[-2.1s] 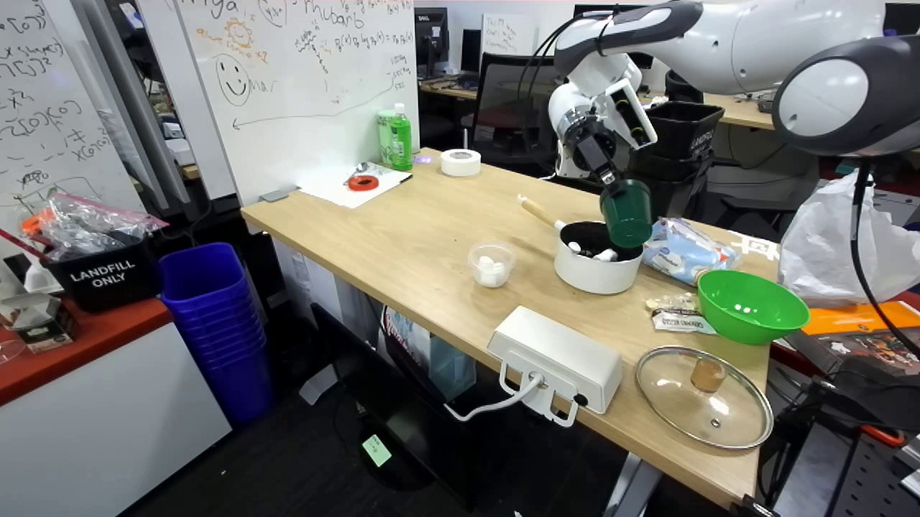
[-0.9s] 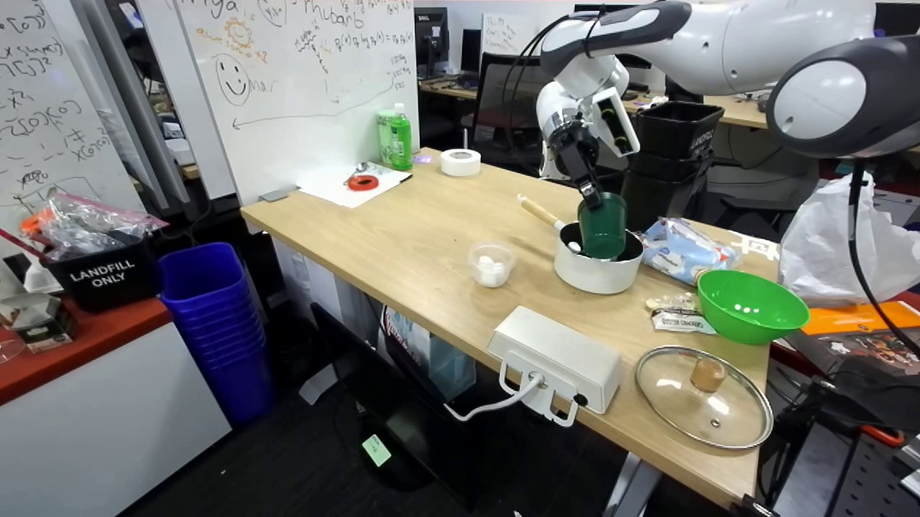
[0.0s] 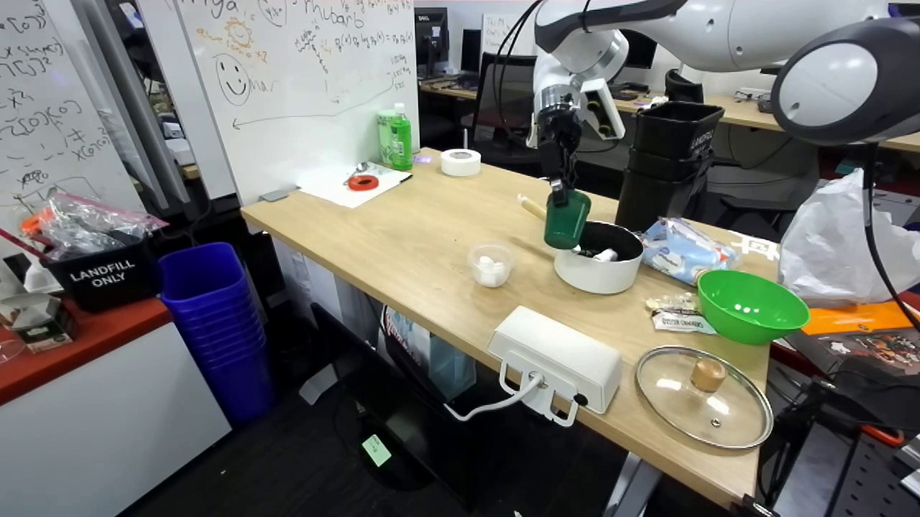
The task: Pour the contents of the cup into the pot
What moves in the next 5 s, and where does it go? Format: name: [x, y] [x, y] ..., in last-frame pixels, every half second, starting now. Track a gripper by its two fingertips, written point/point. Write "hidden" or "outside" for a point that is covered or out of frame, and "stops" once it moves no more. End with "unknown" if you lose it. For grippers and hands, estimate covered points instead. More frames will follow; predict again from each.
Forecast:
dark green cup: [566, 220] [542, 212] [537, 190] [537, 189] [538, 191] [530, 178] [548, 192] [579, 218] [588, 229] [584, 225] [575, 219]
gripper: [561, 210]/[560, 209] [536, 204]/[535, 203] [534, 177]/[533, 175] [535, 179]/[534, 178] [534, 181]/[533, 179] [528, 168]/[526, 167] [545, 180]/[544, 179] [590, 214]/[589, 212] [588, 216]/[587, 214] [580, 215]/[579, 212] [590, 211]/[589, 209]

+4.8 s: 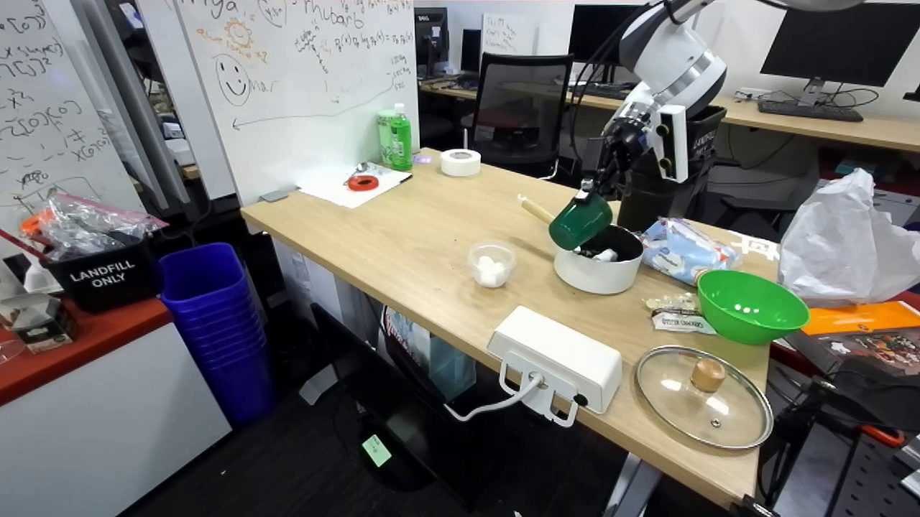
dark green cup: [579, 221] [568, 216] [557, 210] [553, 202] [555, 193] [558, 183] [569, 184] [573, 189] stops
gripper: [582, 209]/[581, 207] [599, 221]/[599, 218] [565, 205]/[564, 203] [562, 195]/[562, 193] [561, 196]/[560, 193] [564, 172]/[564, 169] [579, 174]/[579, 172] [584, 180]/[584, 178] [581, 187]/[581, 184] [581, 186]/[581, 183] [585, 193]/[585, 191]

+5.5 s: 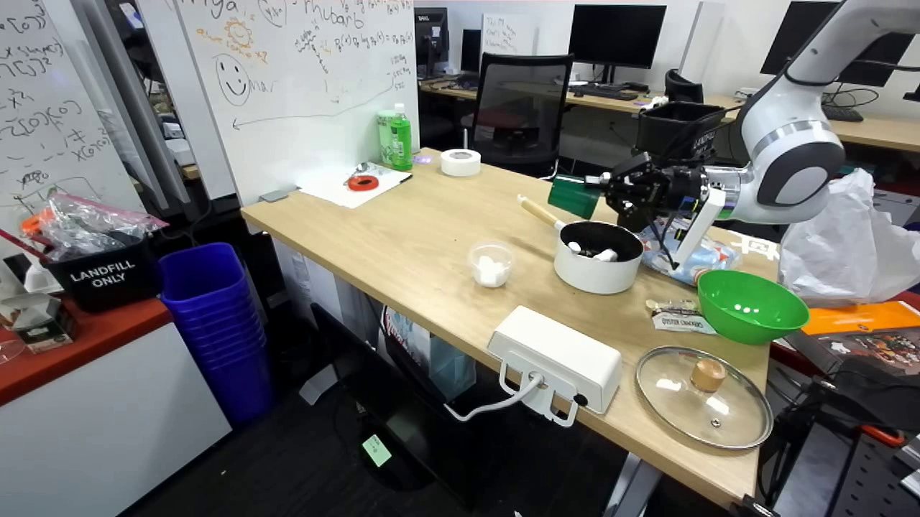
dark green cup: [574, 197] [571, 188] [569, 185] [569, 189] [572, 190] [575, 190] [577, 184] [579, 176] [580, 167] [568, 176] [552, 191]
gripper: [585, 191]/[585, 189] [582, 180]/[583, 178] [581, 179]/[582, 176] [581, 180]/[581, 177] [579, 185]/[580, 182] [586, 187]/[587, 185] [592, 177]/[593, 174] [593, 170]/[594, 167] [594, 161]/[595, 158] [591, 176]/[592, 174] [565, 195]/[566, 193]

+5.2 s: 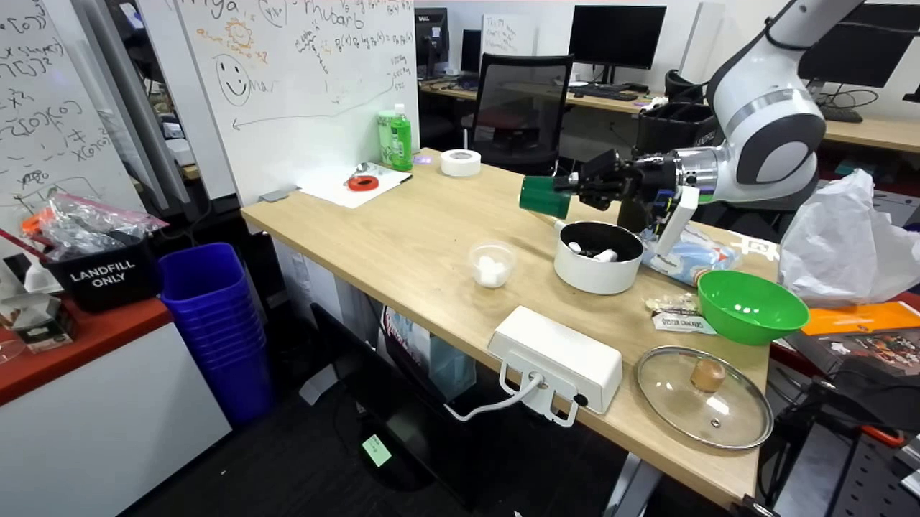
dark green cup: [545, 197] [555, 215] [565, 233] [576, 251] [596, 273] [616, 284] [631, 288] [642, 296] [648, 300] [642, 299] [624, 301]
gripper: [555, 193]/[555, 191] [543, 213]/[542, 212] [558, 226]/[557, 226] [579, 261]/[578, 263] [604, 286]/[603, 288] [629, 297]/[629, 299] [645, 303]/[645, 306] [654, 306]/[654, 309] [662, 318]/[665, 341] [658, 313]/[664, 355] [626, 319]/[628, 337]

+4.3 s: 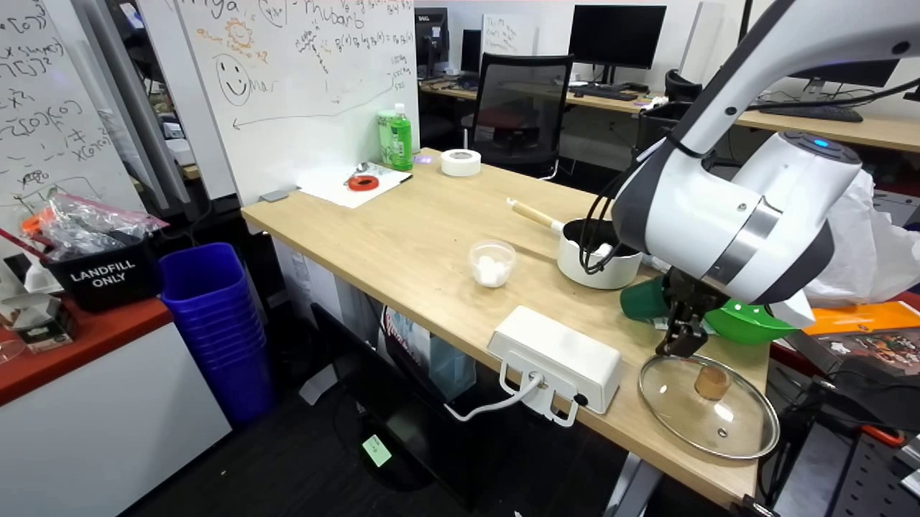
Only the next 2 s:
dark green cup: [648, 299] [630, 301] [617, 301] [611, 304] [611, 306]
gripper: [661, 315]/[666, 352] [635, 317]/[638, 343] [621, 312]/[622, 317] [623, 314]/[623, 328] [608, 296]/[608, 328]

